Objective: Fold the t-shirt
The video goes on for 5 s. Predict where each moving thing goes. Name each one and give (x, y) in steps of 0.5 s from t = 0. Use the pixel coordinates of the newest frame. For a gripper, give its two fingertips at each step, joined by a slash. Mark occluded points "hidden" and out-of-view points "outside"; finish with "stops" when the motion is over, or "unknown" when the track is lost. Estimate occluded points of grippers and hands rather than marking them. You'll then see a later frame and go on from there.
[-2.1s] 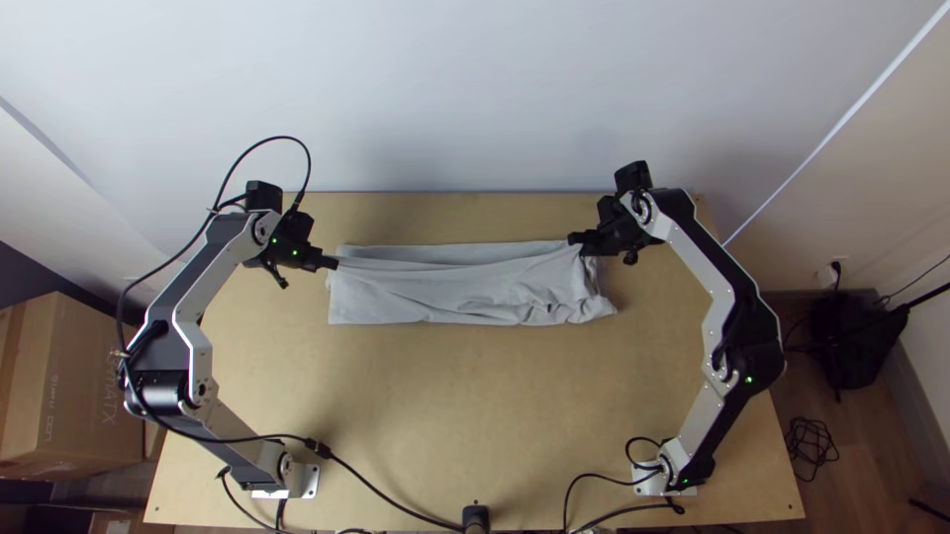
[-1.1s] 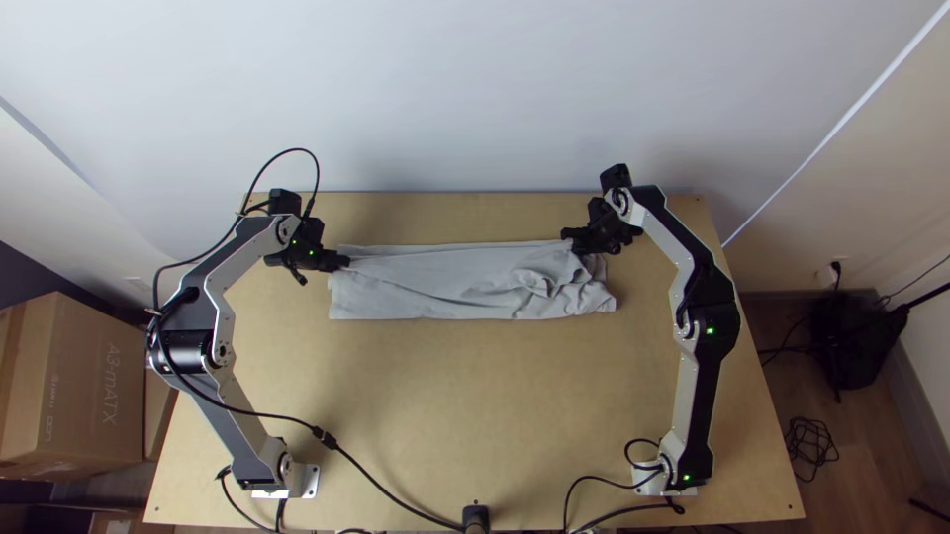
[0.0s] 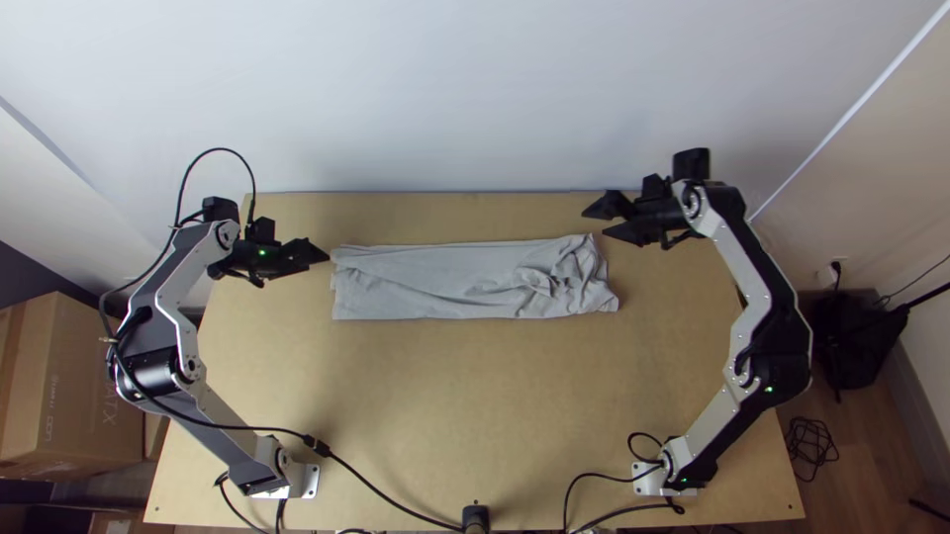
light gray t-shirt: (473, 279) (473, 279) (477, 279) (425, 281) (383, 278) (409, 274) (430, 276) (440, 278) stops
robot's left gripper: (309, 270)/(332, 259) (327, 279)/(349, 268) (360, 274)/(384, 267) (308, 279)/(331, 266) (250, 271)/(275, 256) (342, 232)/(372, 226) (420, 241)/(453, 243) (468, 253)/(502, 267) (406, 206)/(443, 214) (304, 171)/(348, 171) (279, 174)/(323, 170)
robot's right gripper: (580, 211)/(603, 231) (603, 183)/(613, 213) (606, 178)/(615, 209) (606, 181)/(616, 212) (597, 188)/(607, 218) (597, 188)/(607, 218) (609, 199)/(619, 229) (600, 232)/(613, 259) (532, 260)/(555, 278) (504, 262)/(528, 279) (496, 260)/(520, 277)

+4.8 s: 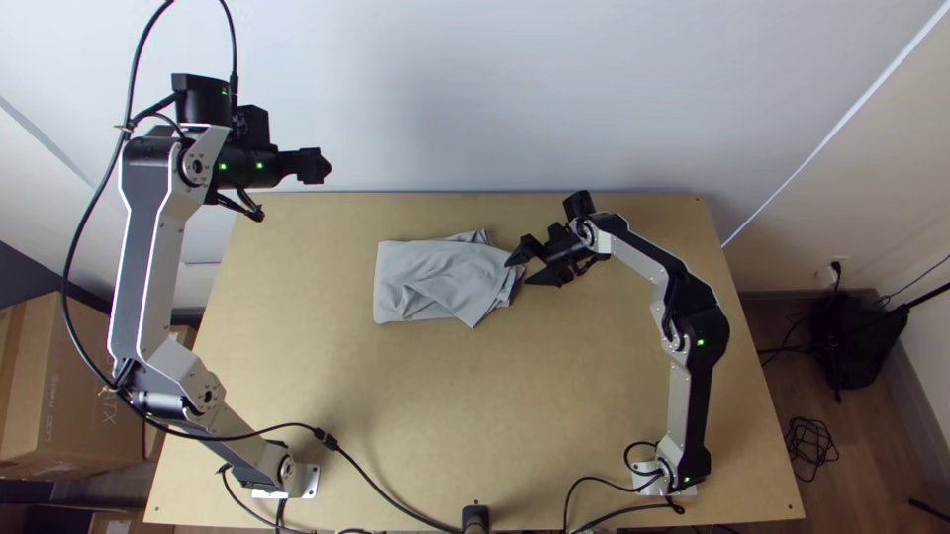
light gray t-shirt: (445, 279) (445, 277) (445, 275) (445, 274) (445, 274) (444, 275) (473, 264) (559, 256) (666, 255) (687, 255) (687, 255)
robot's left gripper: (292, 172)/(336, 169) (265, 177)/(310, 171) (262, 180)/(306, 174) (256, 184)/(300, 177) (250, 183)/(295, 176) (224, 182)/(271, 173) stops
robot's right gripper: (501, 265)/(524, 282) (492, 246)/(516, 262) (487, 218)/(512, 233) (495, 234)/(519, 250) (476, 261)/(503, 272) (455, 269)/(482, 277) (485, 258)/(511, 270) (583, 229)/(603, 251) (708, 262)/(722, 292) (728, 252)/(753, 281) (721, 257)/(746, 290)

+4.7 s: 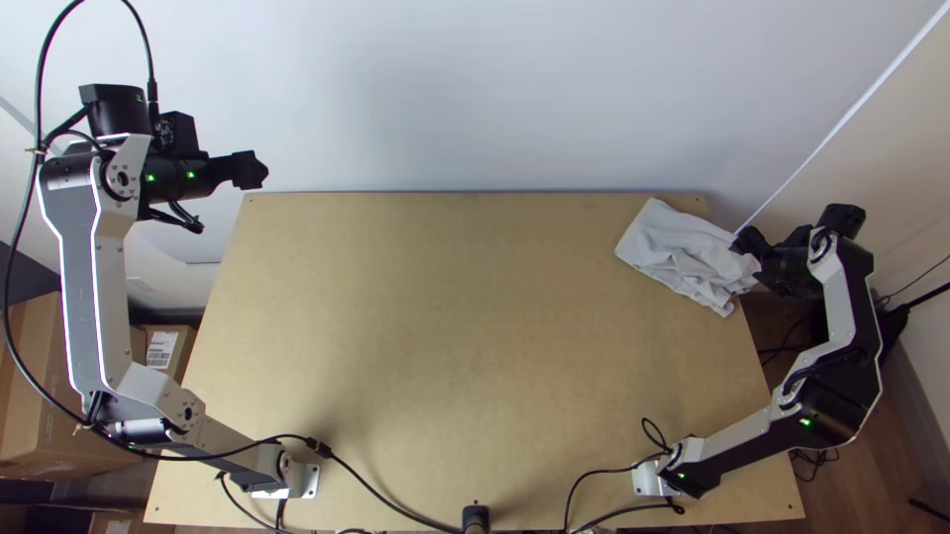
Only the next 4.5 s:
robot's left gripper: (227, 179)/(274, 172) (224, 178)/(272, 171) (219, 174)/(267, 167) (214, 175)/(262, 167) (218, 174)/(266, 167) (206, 170)/(255, 163) (156, 157)/(216, 152) (169, 240)/(231, 242) (231, 310)/(282, 312) (263, 321)/(307, 324)
robot's right gripper: (727, 245)/(754, 274) (715, 264)/(738, 297) (702, 275)/(723, 308) (710, 281)/(731, 315) (723, 297)/(747, 331) (733, 220)/(772, 243) (724, 161)/(782, 170) (758, 258)/(831, 253) (676, 305)/(731, 301) (638, 322)/(682, 321)

